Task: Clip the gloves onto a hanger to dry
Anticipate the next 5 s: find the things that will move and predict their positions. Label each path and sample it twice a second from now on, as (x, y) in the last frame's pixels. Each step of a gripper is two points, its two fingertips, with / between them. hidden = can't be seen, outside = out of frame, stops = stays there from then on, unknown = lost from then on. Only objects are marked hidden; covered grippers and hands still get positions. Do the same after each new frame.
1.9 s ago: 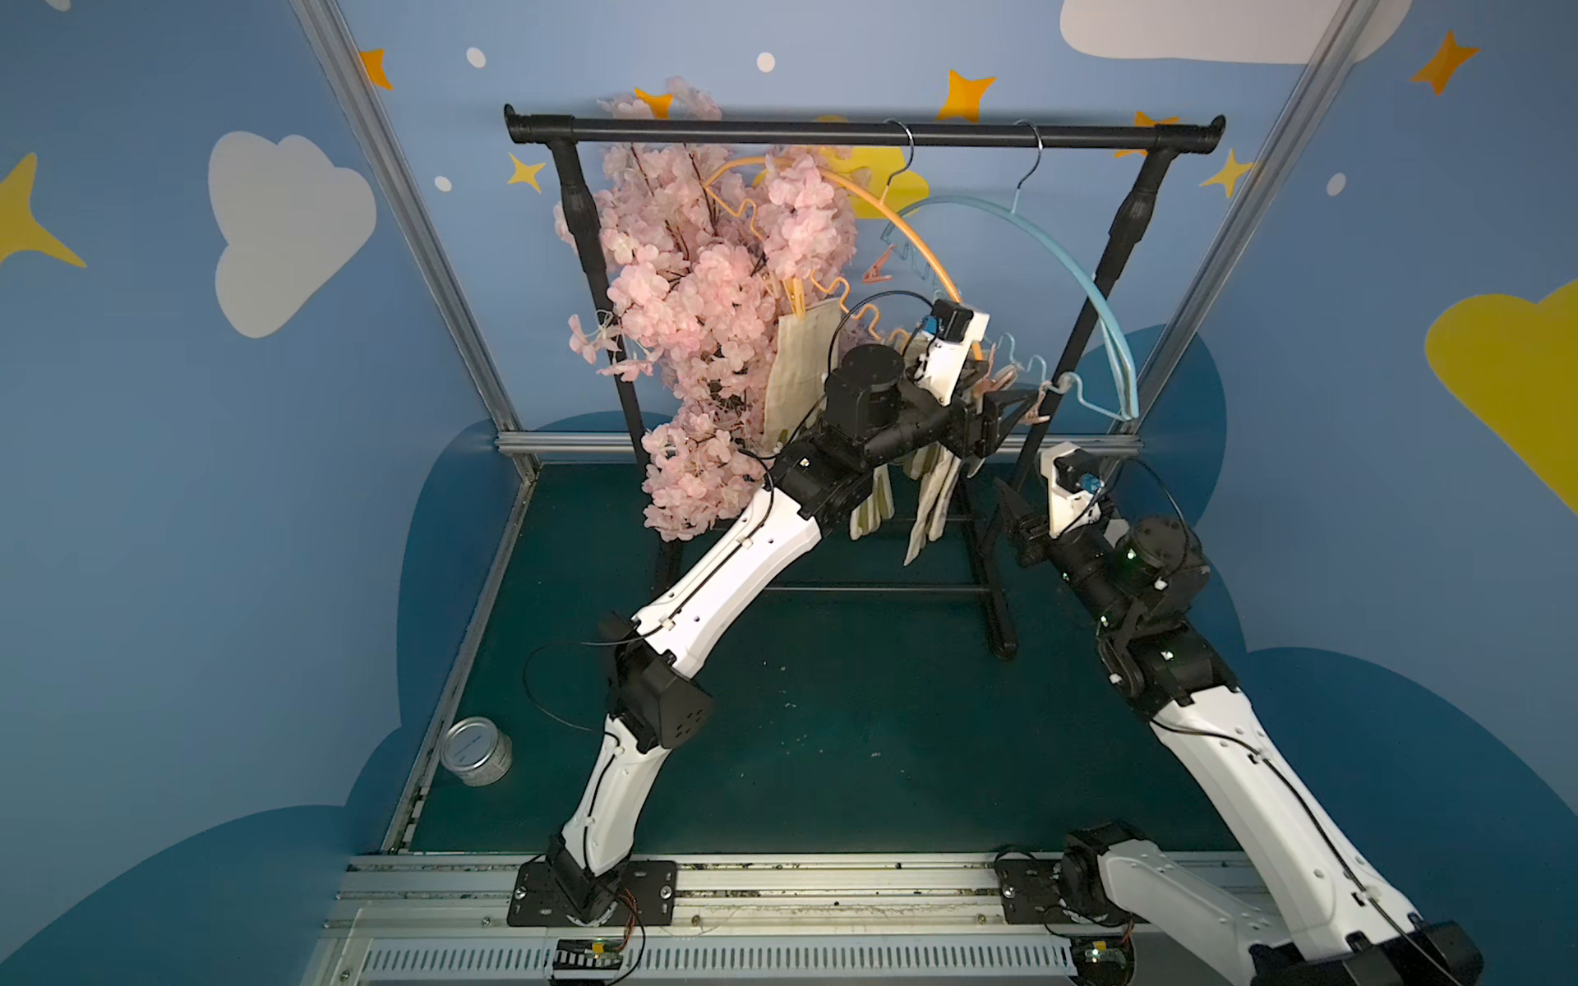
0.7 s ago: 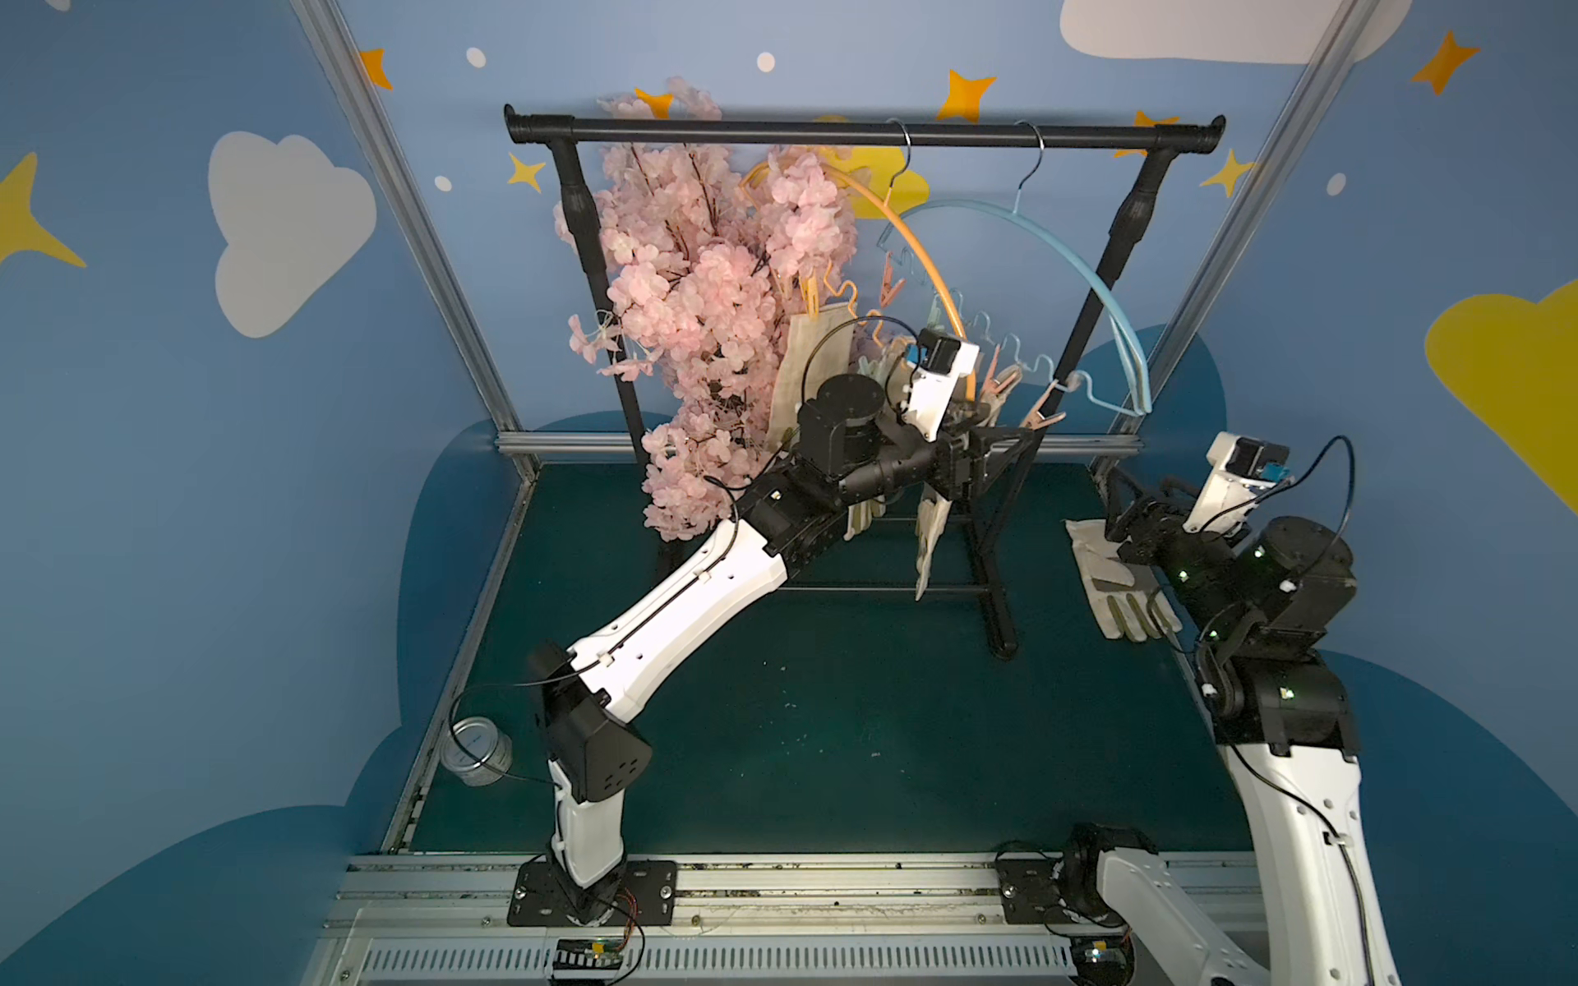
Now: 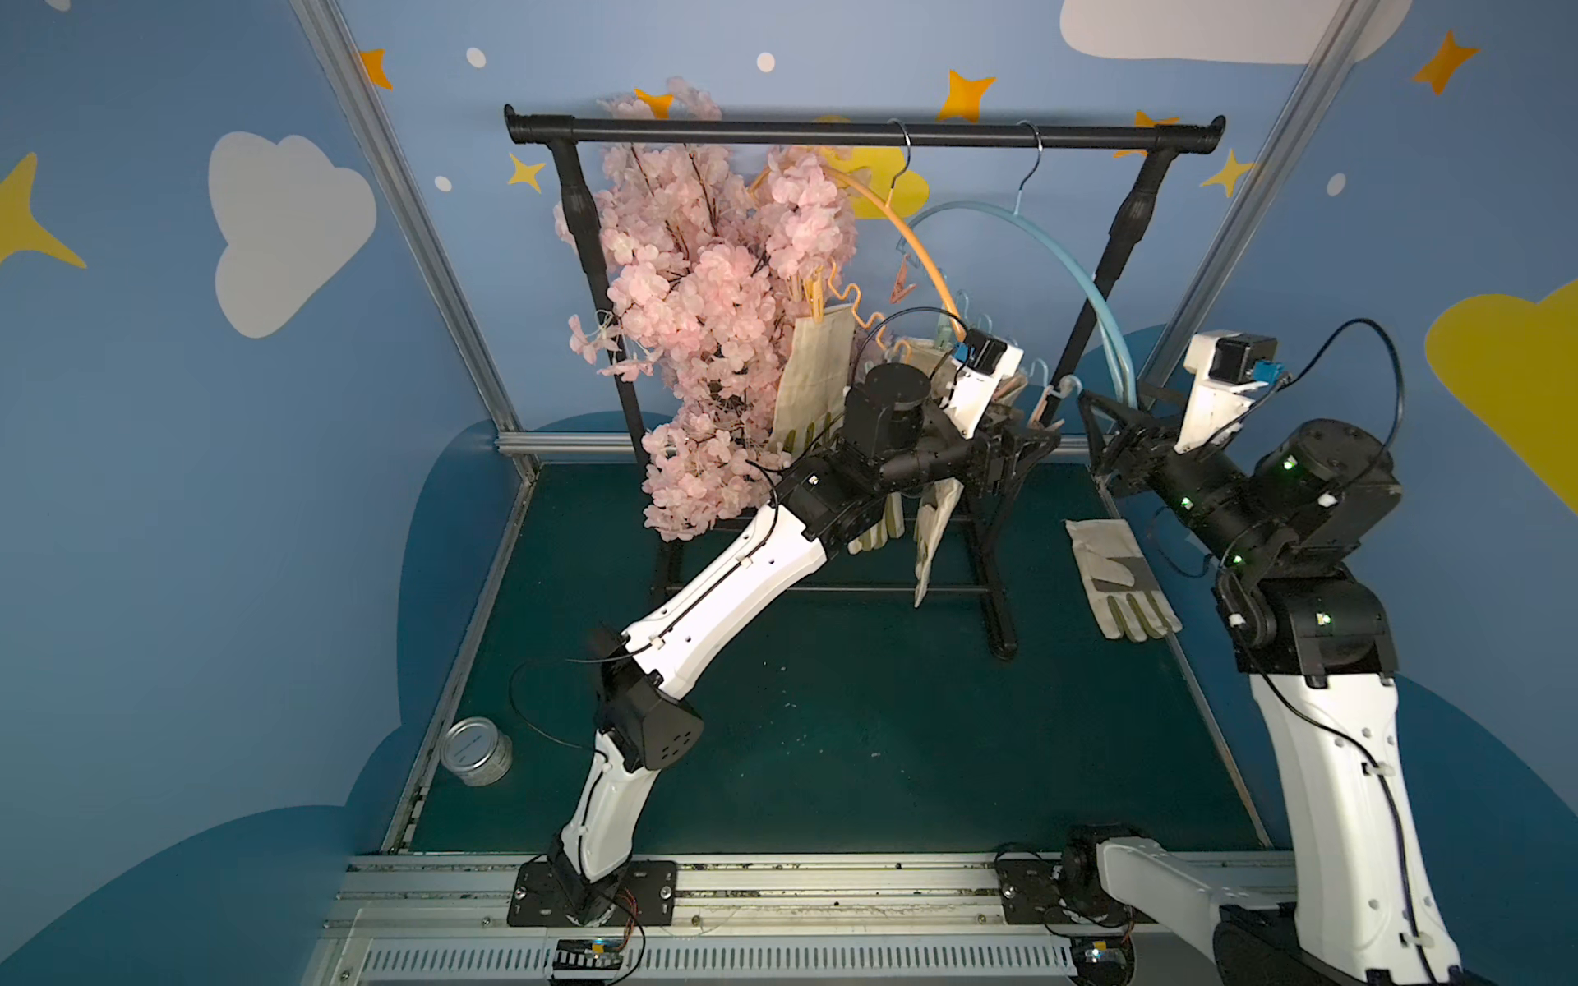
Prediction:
robot's right gripper: (1084, 395)/(1126, 387) (1093, 387)/(1101, 385) (1089, 387)/(1097, 385) (1084, 388)/(1092, 386) (1080, 389)/(1088, 387) (1079, 390)/(1087, 388) (1079, 390)/(1086, 388) (1079, 390)/(1086, 388) (1078, 390)/(1085, 388) (1077, 390)/(1084, 388) (1060, 403)/(1097, 394)

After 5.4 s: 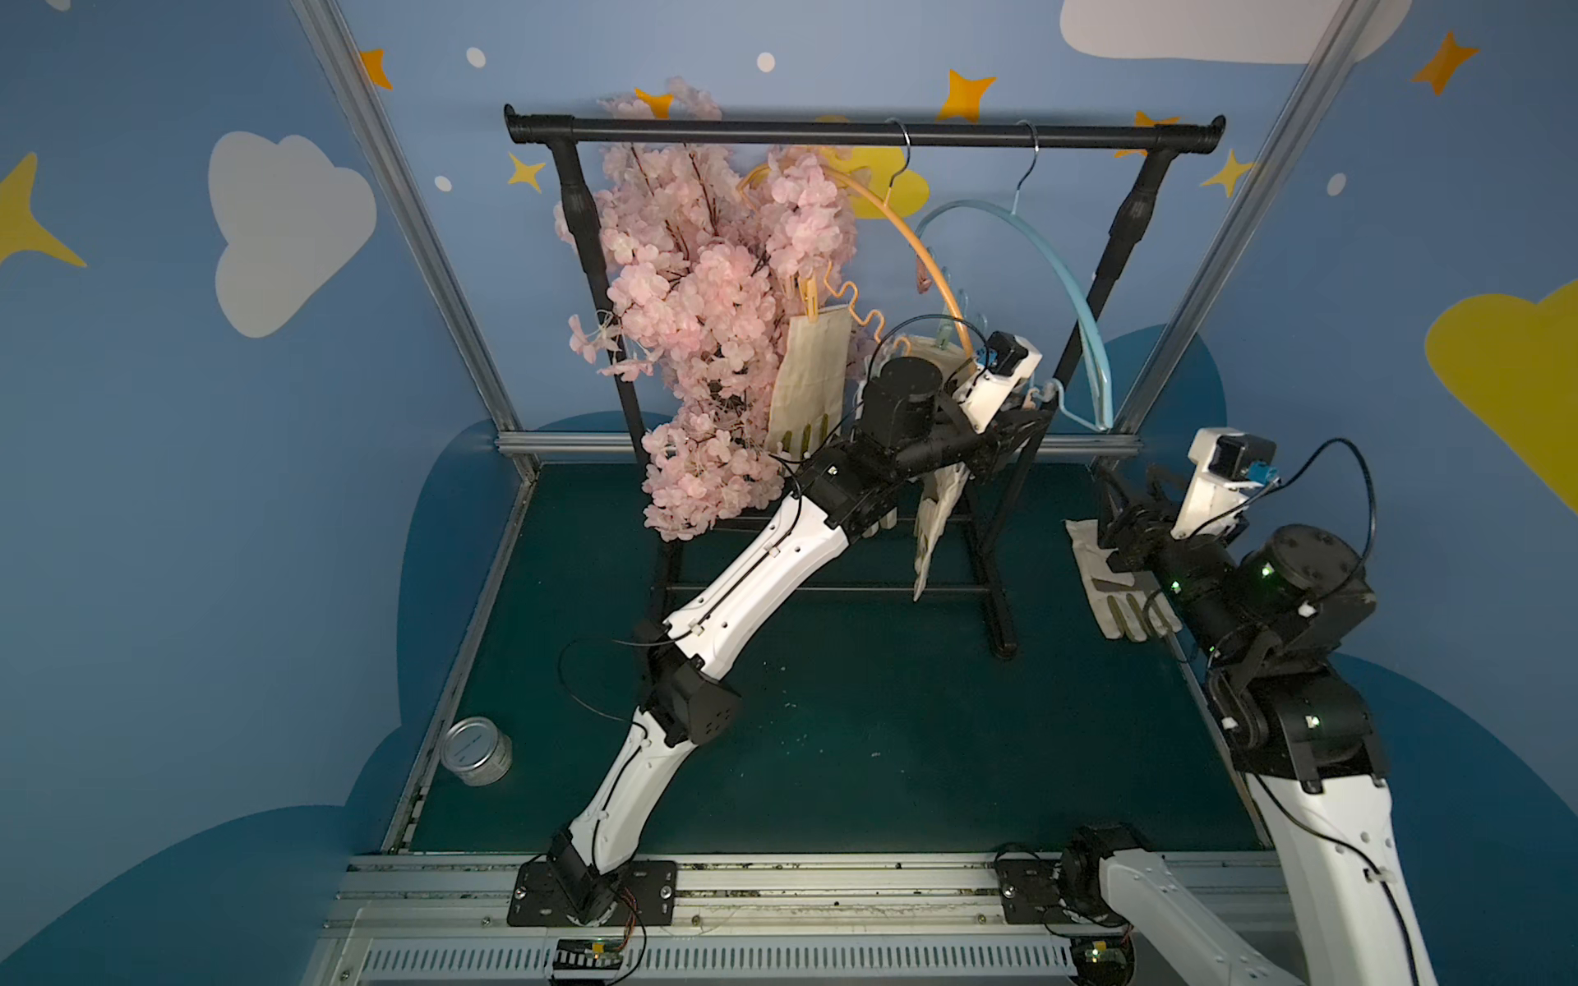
cream work glove with green fingers: (1122, 579) (1122, 579) (1122, 579) (1121, 579) (1119, 579) (1117, 579) (1115, 579) (1097, 578) (1067, 576) (1037, 575) (999, 541)
robot's left gripper: (1035, 402)/(1047, 415) (1035, 402)/(1047, 415) (1036, 403)/(1048, 415) (1035, 400)/(1047, 412) (1029, 407)/(1041, 418) (1028, 406)/(1040, 417) (1028, 406)/(1040, 417) (1017, 408)/(1028, 418) (1011, 404)/(1022, 414) (1010, 400)/(1020, 408) (1008, 391)/(1019, 398)
robot's right gripper: (1099, 470)/(1143, 469) (1135, 549)/(1150, 558) (1103, 539)/(1126, 554) (1068, 575)/(1087, 592) (1028, 606)/(1050, 626) (1076, 531)/(1099, 543) (1073, 555)/(1084, 561) (1061, 585)/(1062, 586) (1045, 599)/(1046, 600) (1043, 576)/(1044, 576) (1015, 539)/(1016, 539)

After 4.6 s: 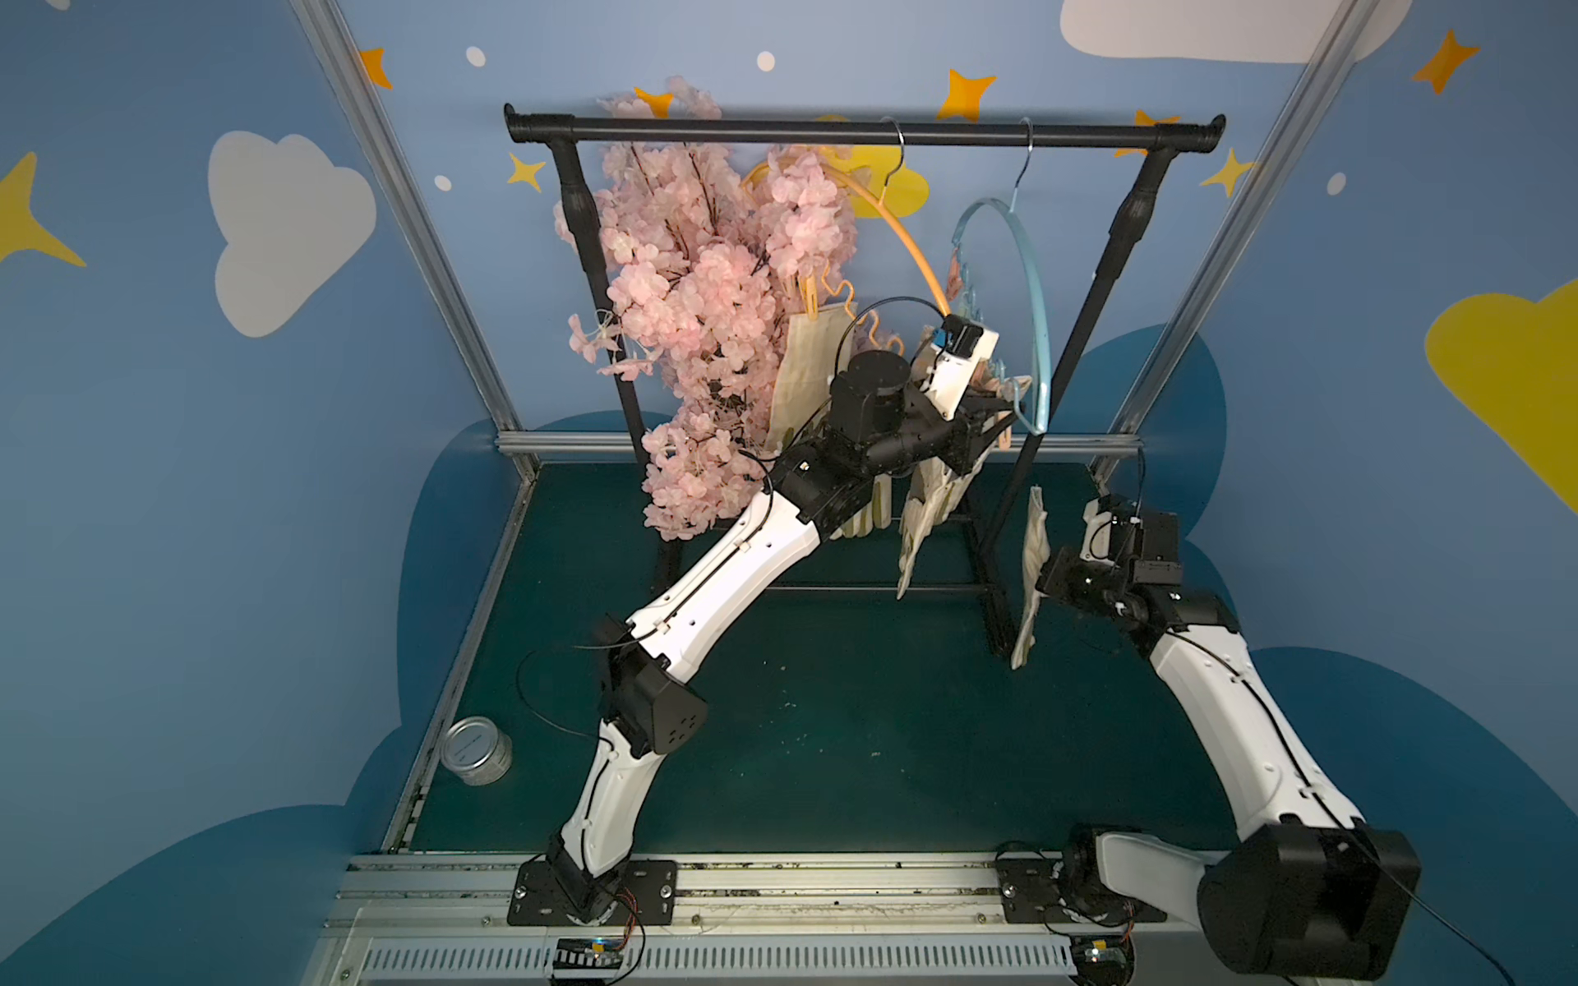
cream work glove with green fingers: (1031, 574) (991, 532) (994, 508) (991, 508) (987, 508) (989, 505) (993, 501) (998, 496) (993, 500) (986, 505) (962, 585)
blue arched clip hanger: (1001, 306) (999, 298) (994, 291) (996, 292) (998, 293) (1000, 294) (1001, 296) (1003, 298) (1005, 294) (1006, 288) (1031, 286)
robot's left gripper: (1009, 399)/(1019, 406) (1007, 391)/(1019, 397) (997, 387)/(1009, 392) (1000, 390)/(1011, 395) (1002, 390)/(1012, 396) (1002, 392)/(1011, 398) (1005, 395)/(1013, 401) (1005, 395)/(1013, 401) (1005, 394)/(1013, 400) (1006, 379)/(1014, 386) (1002, 367)/(1010, 374)
robot's right gripper: (1043, 569)/(1044, 570) (1013, 535)/(1014, 535) (1031, 507)/(1033, 507) (1033, 490)/(1034, 490) (1025, 493)/(1026, 493) (1024, 493)/(1025, 493) (1030, 485)/(1032, 485) (1031, 480)/(1032, 480) (1033, 470)/(1034, 470) (1026, 495)/(1026, 495) (985, 592)/(985, 593)

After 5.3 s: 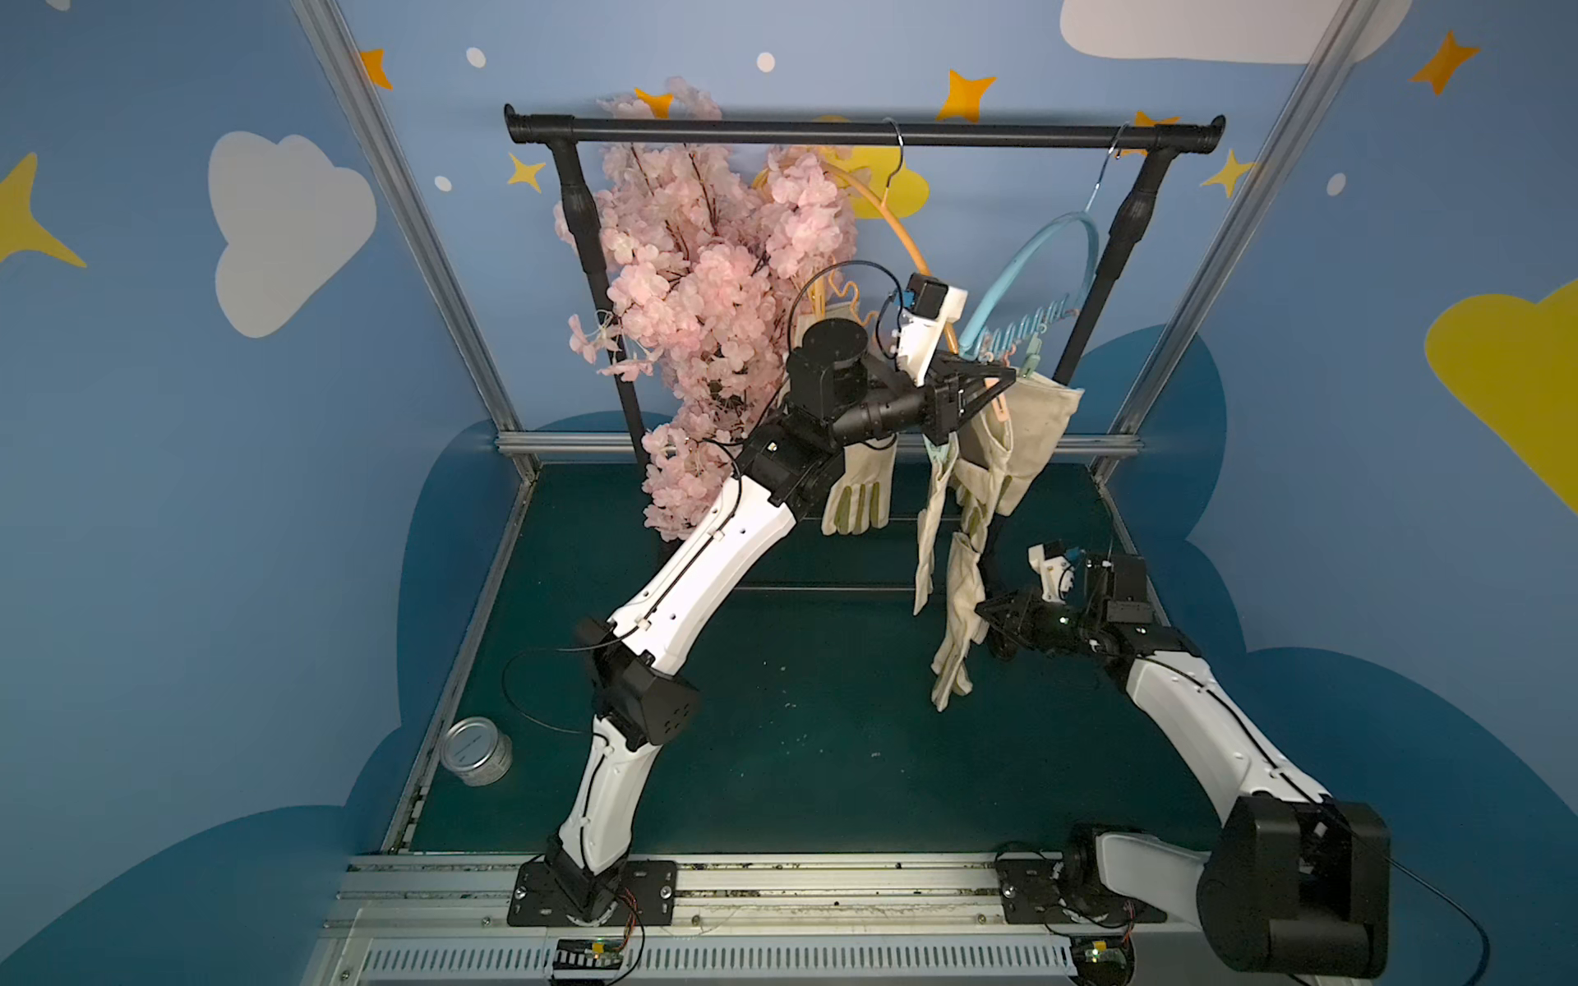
cream work glove with green fingers: (959, 619) (962, 646) (968, 648) (981, 640) (1003, 610) (979, 606) (969, 580) (970, 531) (971, 514) stops
robot's right gripper: (976, 609)/(982, 614) (975, 609)/(999, 620) (998, 588)/(1020, 601) (1014, 589)/(1015, 590) (1036, 560)/(1038, 560) (1003, 536)/(1004, 535) (992, 513)/(992, 513) (999, 466)/(1000, 466) stops

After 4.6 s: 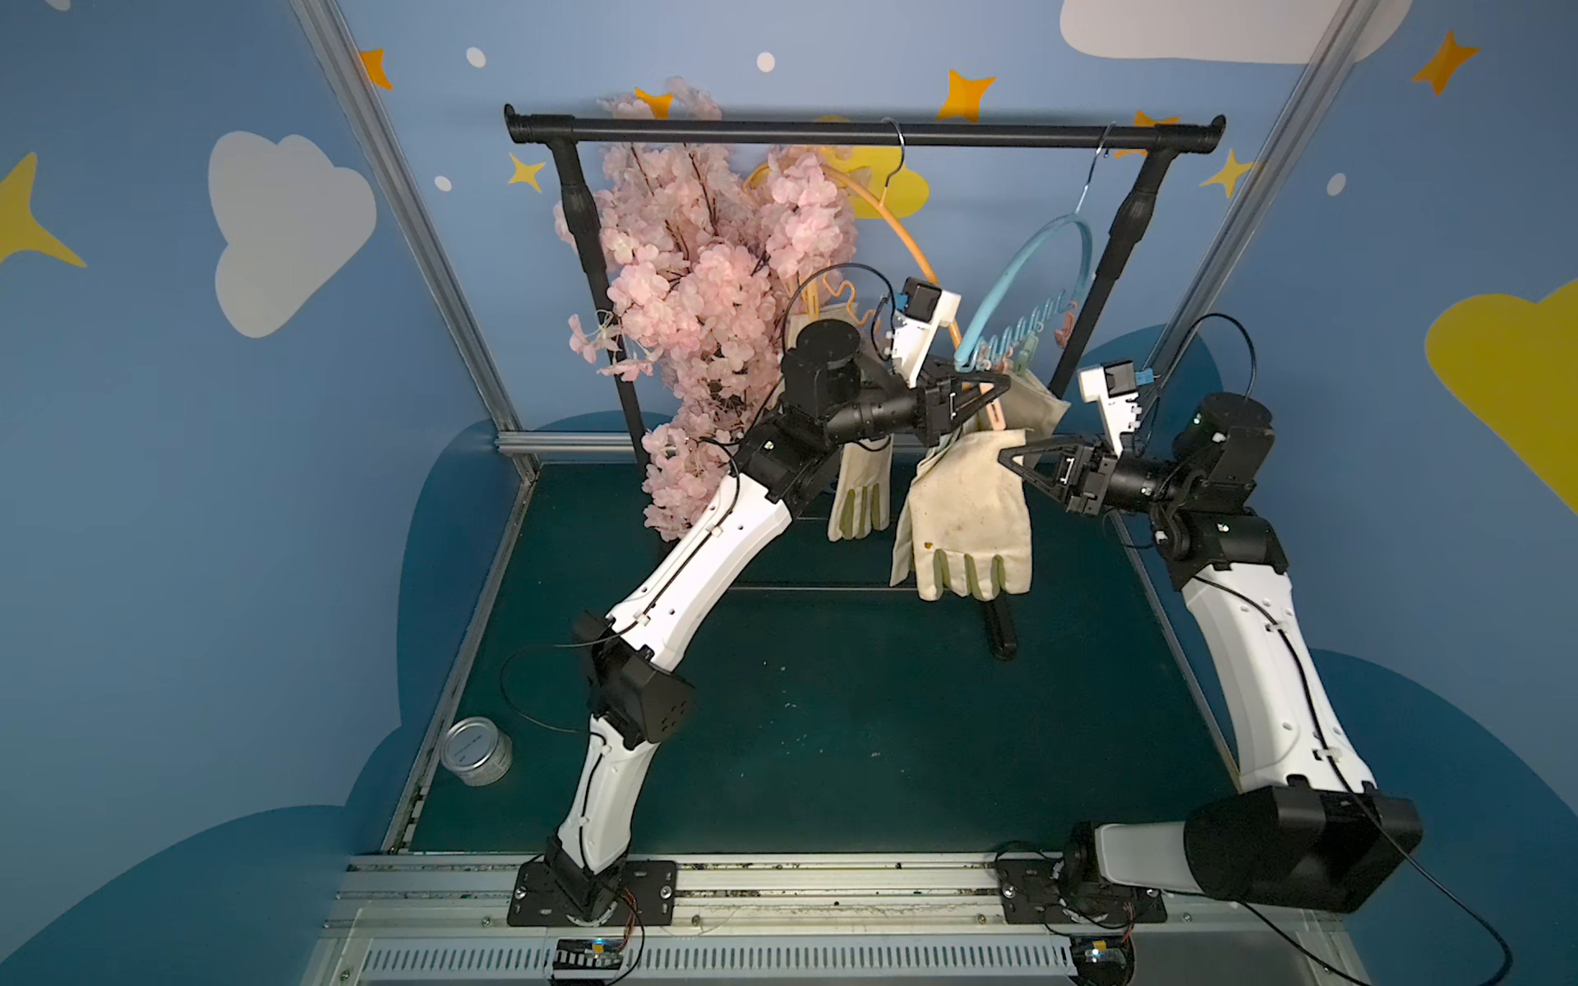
cream work glove with green fingers: (971, 513) (969, 513) (967, 508) (969, 500) (963, 498) (956, 489) (992, 491) (1035, 494) (1066, 487) stops
blue arched clip hanger: (1026, 288) (1026, 286) (1026, 286) (1026, 286) (1029, 290) (1040, 297) (1067, 301) (1077, 302) stops
robot's left gripper: (999, 377)/(1005, 381) (998, 374)/(1004, 378) (999, 376)/(1004, 380) (1000, 377)/(1005, 381) (990, 370)/(1015, 391) (980, 391)/(1010, 414) (1037, 401)/(1066, 443) (888, 477)/(945, 522) (613, 599)/(681, 596) (585, 613)/(645, 604) (604, 607)/(663, 604)
robot's right gripper: (1001, 455)/(1001, 455) (997, 456)/(997, 455) (996, 447)/(995, 447) (998, 436)/(998, 436) (994, 446)/(994, 443) (1015, 467)/(1027, 460) (1081, 448)/(1115, 453) (1072, 540)/(1126, 554) (1042, 600)/(1099, 613) (1045, 572)/(1101, 580) (1012, 574)/(1063, 575)

